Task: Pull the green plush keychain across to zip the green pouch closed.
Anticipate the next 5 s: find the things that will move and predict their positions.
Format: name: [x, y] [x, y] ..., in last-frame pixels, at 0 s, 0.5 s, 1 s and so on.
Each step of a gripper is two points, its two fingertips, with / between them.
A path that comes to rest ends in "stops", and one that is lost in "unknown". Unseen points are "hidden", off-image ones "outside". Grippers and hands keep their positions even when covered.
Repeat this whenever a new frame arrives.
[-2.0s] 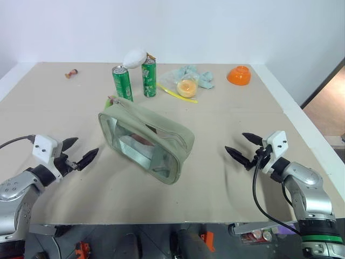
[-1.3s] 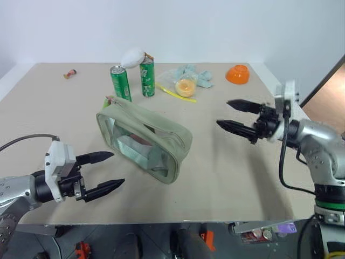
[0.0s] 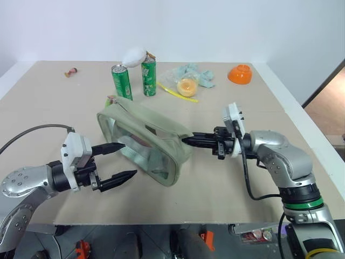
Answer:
green zippered pouch: [146, 141] [157, 136] [165, 130] [165, 130] [166, 130] [167, 131] [175, 132] [167, 133] stops
green plush ring keychain: [111, 108] [117, 109] [121, 109] [121, 109] [121, 109] [121, 110] [126, 119] [118, 120] [115, 120] [114, 118] [118, 114]
left gripper: [126, 145]/[137, 170] [123, 147]/[135, 171] [122, 149]/[134, 173] [123, 147]/[135, 170] [121, 141]/[136, 163] [121, 138]/[137, 159] [132, 143]/[143, 169] [103, 129]/[121, 144] [89, 114]/[110, 126] [108, 117]/[120, 128] [120, 123]/[122, 125]
right gripper: [185, 135]/[181, 140] [198, 121]/[195, 130] [205, 106]/[204, 120] [223, 111]/[214, 125] [218, 118]/[207, 130] [206, 130]/[200, 136] [215, 128]/[210, 133] [208, 128]/[202, 133] stops

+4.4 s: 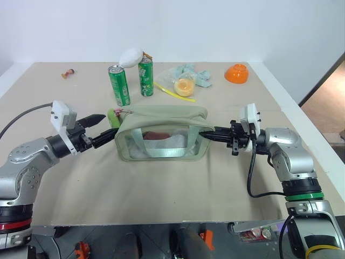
green zippered pouch: [164, 133] [164, 133] [165, 133] [166, 133] [167, 133] [167, 133] [167, 133] [169, 133] [171, 134] [175, 134] [177, 134]
green plush ring keychain: [114, 119] [114, 115] [134, 111] [153, 106] [153, 106] [153, 106] [153, 106] [155, 106] [157, 107] [164, 112] [169, 114]
left gripper: [106, 115]/[121, 129] [117, 124]/[119, 126] [131, 118]/[133, 121] [145, 112]/[147, 117] [146, 101]/[150, 122] [107, 98]/[118, 121] [118, 117]/[128, 130] [127, 125]/[131, 129] [132, 128]/[134, 131] [135, 130]/[138, 132] [137, 131]/[140, 133]
right gripper: [204, 128]/[198, 133] [205, 128]/[200, 133] [206, 128]/[201, 133] [207, 128]/[202, 133] [208, 128]/[202, 132] [208, 128]/[203, 132] [208, 128]/[203, 133] [210, 128]/[204, 137] [217, 75]/[208, 93] [192, 84]/[184, 102] [172, 103]/[166, 117]

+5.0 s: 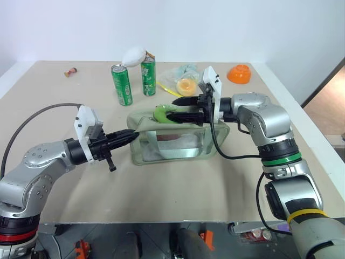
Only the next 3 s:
green plush ring keychain: [169, 114] [171, 112] [176, 94] [197, 88] [237, 82] [258, 100] [246, 132]
right gripper: [172, 103]/[166, 117] [174, 105]/[169, 112] [180, 86]/[174, 92] [204, 81]/[197, 87] [244, 76]/[237, 81] [265, 95]/[259, 100] [250, 128]/[250, 134]

